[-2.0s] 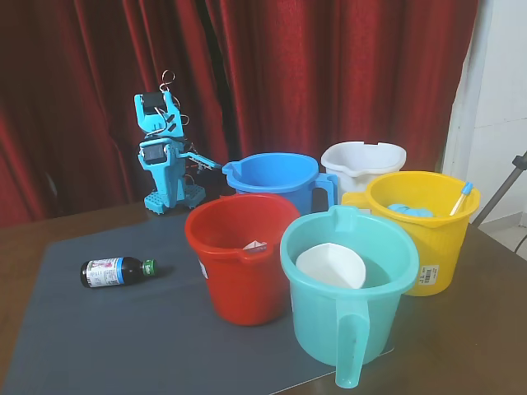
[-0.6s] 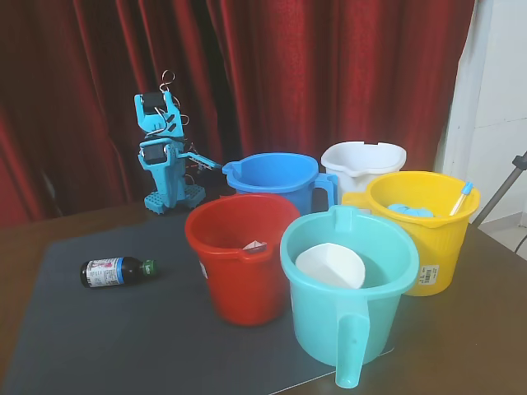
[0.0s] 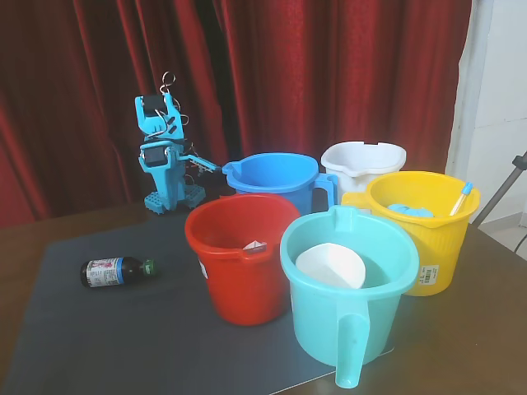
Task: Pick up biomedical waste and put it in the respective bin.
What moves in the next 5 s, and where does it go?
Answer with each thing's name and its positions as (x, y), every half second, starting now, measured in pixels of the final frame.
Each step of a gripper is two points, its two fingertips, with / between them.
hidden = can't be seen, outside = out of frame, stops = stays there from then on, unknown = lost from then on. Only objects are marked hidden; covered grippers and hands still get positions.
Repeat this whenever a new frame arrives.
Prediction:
gripper: (175, 211)/(173, 211) (156, 199)/(155, 198) (125, 168)/(124, 165) (122, 197)/(105, 181) (116, 223)/(65, 225) (122, 232)/(55, 238) (117, 237)/(82, 236) (118, 252)/(100, 248) (126, 278)/(111, 264) (126, 290)/(114, 273) (126, 294)/(120, 288)

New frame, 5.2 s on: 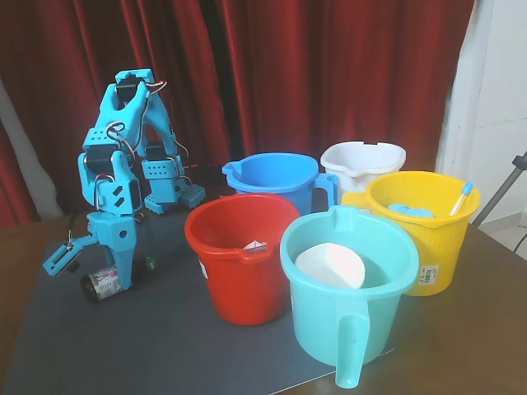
dark medicine bottle with green cap: (117, 278) (143, 213) (194, 155) (253, 159) (268, 155) (263, 132) (266, 135) (260, 137) hidden hidden hidden
gripper: (126, 293)/(119, 287) (146, 219)/(135, 217) (214, 153)/(199, 159) (287, 167)/(268, 173) (288, 154)/(269, 162) (284, 138)/(266, 146) (285, 138)/(267, 146) (278, 141)/(255, 152) (278, 141)/(254, 152) (215, 83)/(215, 83) (123, 77)/(123, 77)

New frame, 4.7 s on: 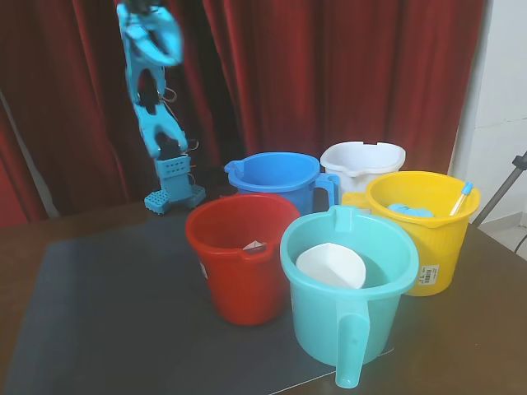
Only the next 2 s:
gripper: (169, 66)/(169, 66) (127, 102)/(127, 102) (166, 199)/(166, 199) (171, 211)/(171, 211) (151, 213)/(151, 213)

